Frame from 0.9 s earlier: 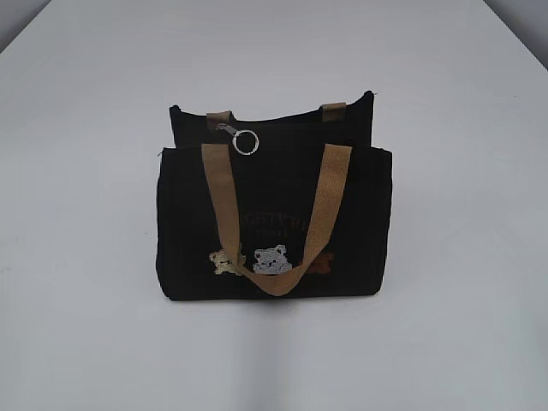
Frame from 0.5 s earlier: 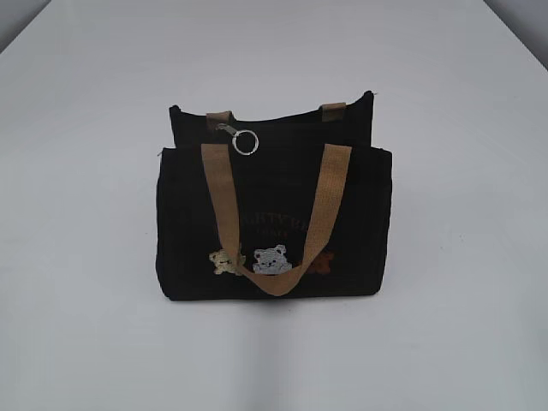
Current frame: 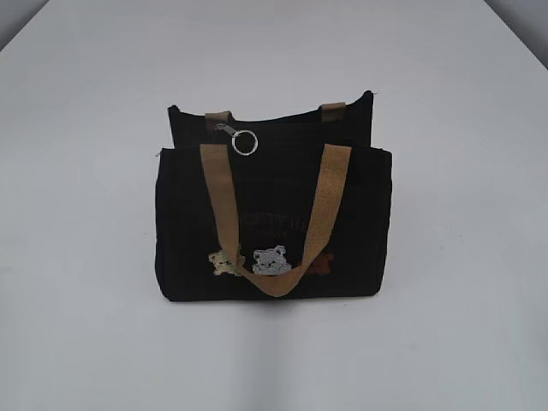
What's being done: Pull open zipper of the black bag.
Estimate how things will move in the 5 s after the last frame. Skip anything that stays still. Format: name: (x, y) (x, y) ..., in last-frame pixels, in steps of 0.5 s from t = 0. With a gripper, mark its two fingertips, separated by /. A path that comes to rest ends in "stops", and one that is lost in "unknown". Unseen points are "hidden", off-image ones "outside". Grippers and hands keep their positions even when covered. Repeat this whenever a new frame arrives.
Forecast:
left gripper: outside (47, 161)/(18, 127) (171, 192)/(152, 168) (200, 193)/(182, 172) (215, 193)/(197, 175) (215, 193)/(197, 175) (215, 193)/(197, 174) (215, 191)/(197, 173) (216, 187)/(199, 170) (215, 187)/(198, 169) (212, 194)/(196, 178)
right gripper: outside outside outside outside (357, 115)/(377, 89) (250, 151)/(259, 136) (236, 148)/(241, 138) (257, 133)/(260, 127) (324, 109)/(327, 101) (353, 95)/(357, 87) (320, 113)/(342, 93)

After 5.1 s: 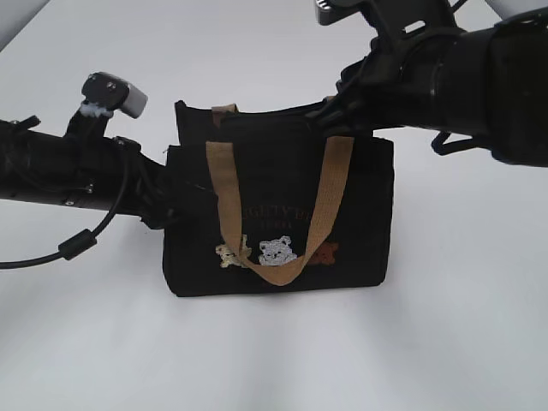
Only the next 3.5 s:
black tote bag: (279, 200) (273, 198) stops
left gripper: (211, 196)/(195, 182) (191, 206)/(176, 192) (134, 227)/(123, 212) (53, 238)/(52, 222) outside outside outside outside
right gripper: (306, 121)/(334, 97) (313, 170)/(340, 149) (330, 247)/(356, 227) outside outside outside outside outside

